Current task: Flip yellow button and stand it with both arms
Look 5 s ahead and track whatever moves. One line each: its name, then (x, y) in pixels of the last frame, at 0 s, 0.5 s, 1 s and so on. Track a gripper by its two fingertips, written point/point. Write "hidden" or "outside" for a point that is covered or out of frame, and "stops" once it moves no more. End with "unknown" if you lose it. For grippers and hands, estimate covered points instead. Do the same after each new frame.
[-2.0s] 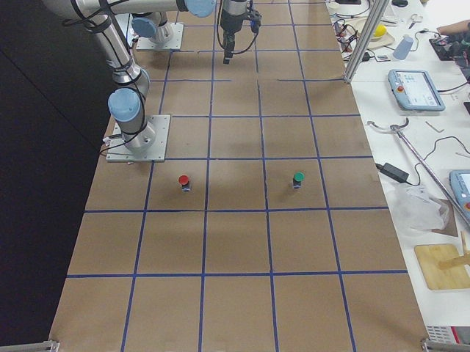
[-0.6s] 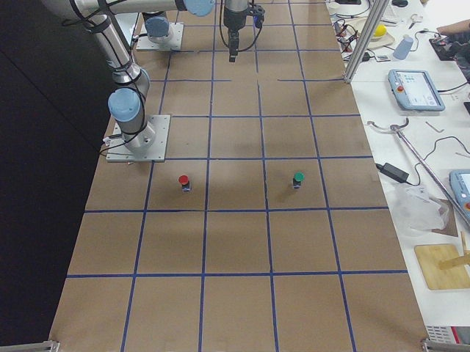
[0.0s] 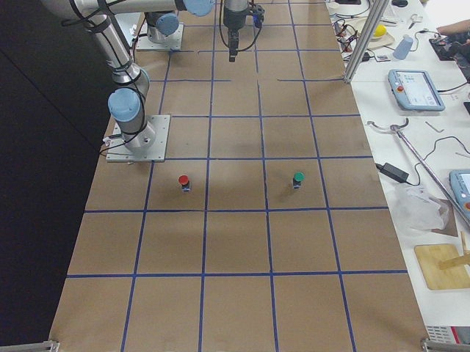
robot's left gripper: (244, 2)/(238, 10) (243, 6)/(237, 13) (240, 11)/(239, 13) (240, 11)/(239, 13) (240, 12)/(239, 14) (241, 17)/(240, 17) (243, 26)/(243, 24) (247, 33)/(247, 30) (252, 24)/(251, 19) (250, 21)/(249, 15) (249, 21)/(248, 16)
robot's right gripper: (231, 47)/(232, 62) (231, 47)/(232, 61) (231, 47)/(232, 61) (231, 47)/(231, 62) (232, 44)/(230, 59) (241, 24)/(228, 40) (247, 15)/(231, 29) (248, 11)/(231, 25) (251, 13)/(234, 26) (258, 15)/(240, 27) (260, 14)/(241, 26)

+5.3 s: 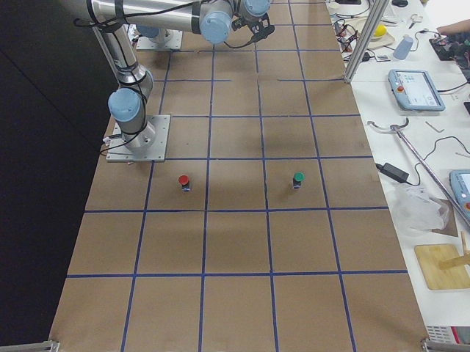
yellow push button: hidden hidden hidden hidden hidden hidden (248, 40) (239, 71) (233, 101) (238, 134) (241, 155)
robot's left gripper: (249, 21)/(248, 15) (249, 21)/(248, 15) (249, 20)/(248, 15) (249, 20)/(248, 15) (250, 24)/(246, 11) (247, 28)/(241, 8) (241, 32)/(236, 18) (244, 20)/(242, 16) outside outside outside
robot's right gripper: (258, 15)/(239, 26) (254, 17)/(235, 27) (252, 17)/(235, 26) (248, 19)/(239, 24) (248, 19)/(240, 23) (250, 22)/(242, 26) (249, 39)/(242, 46) (238, 64)/(236, 72) (236, 97)/(236, 106) (239, 132)/(242, 140) (242, 151)/(246, 160)

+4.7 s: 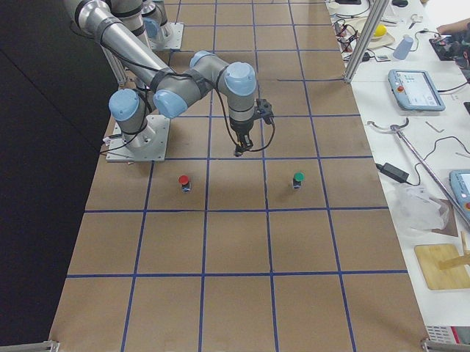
yellow push button: (240, 150) (242, 159) (244, 168) (245, 175) (243, 176) (241, 177) stops
robot's right gripper: (240, 140)/(244, 149) (242, 161)/(247, 170) (244, 168)/(249, 176) (241, 169)/(245, 177) (240, 171)/(243, 179) (238, 171)/(241, 178) (237, 171)/(241, 179) (234, 166)/(241, 183) (233, 151)/(237, 169) (237, 117)/(239, 135) (240, 73)/(241, 89)

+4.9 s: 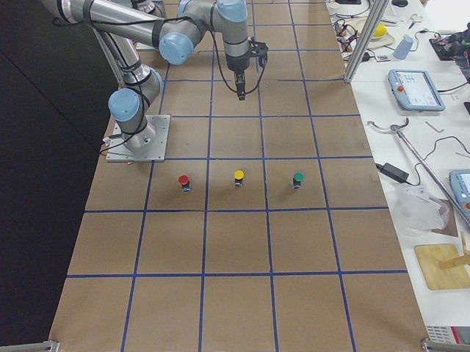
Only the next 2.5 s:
robot's right gripper: (240, 83)/(242, 100) (236, 53)/(238, 68) (228, 54)/(229, 69) stops

